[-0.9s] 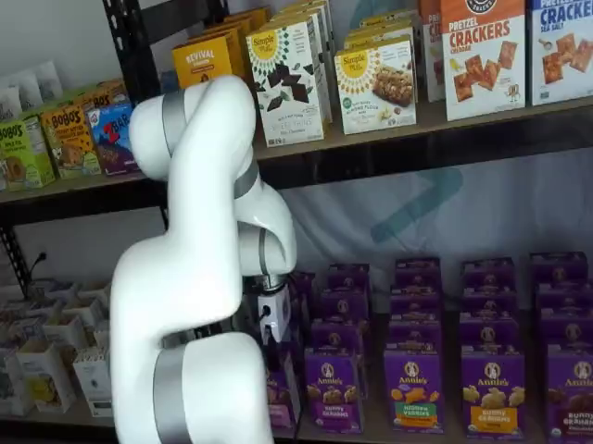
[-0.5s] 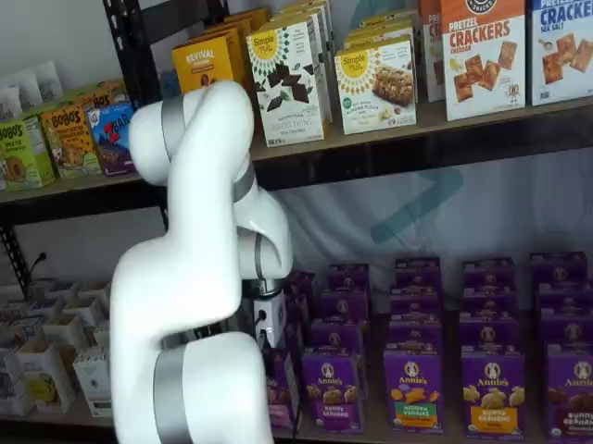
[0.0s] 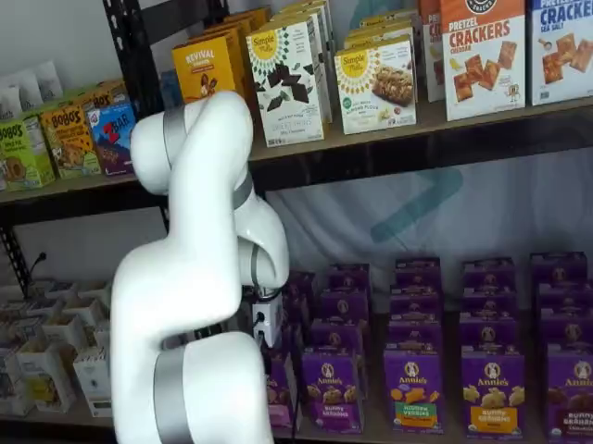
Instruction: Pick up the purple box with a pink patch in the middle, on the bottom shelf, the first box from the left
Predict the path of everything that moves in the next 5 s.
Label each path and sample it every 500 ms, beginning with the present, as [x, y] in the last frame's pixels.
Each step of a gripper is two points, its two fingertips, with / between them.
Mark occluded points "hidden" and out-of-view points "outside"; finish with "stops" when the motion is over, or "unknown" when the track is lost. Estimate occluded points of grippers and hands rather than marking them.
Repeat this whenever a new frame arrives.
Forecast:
gripper: [266, 370]/[276, 342] [266, 368]/[276, 341] [268, 373]/[278, 347] [267, 382]/[277, 355] [268, 387]/[278, 360] [269, 387]/[277, 364] [268, 385]/[275, 363] [268, 385]/[275, 363] [268, 384]/[274, 368] stops

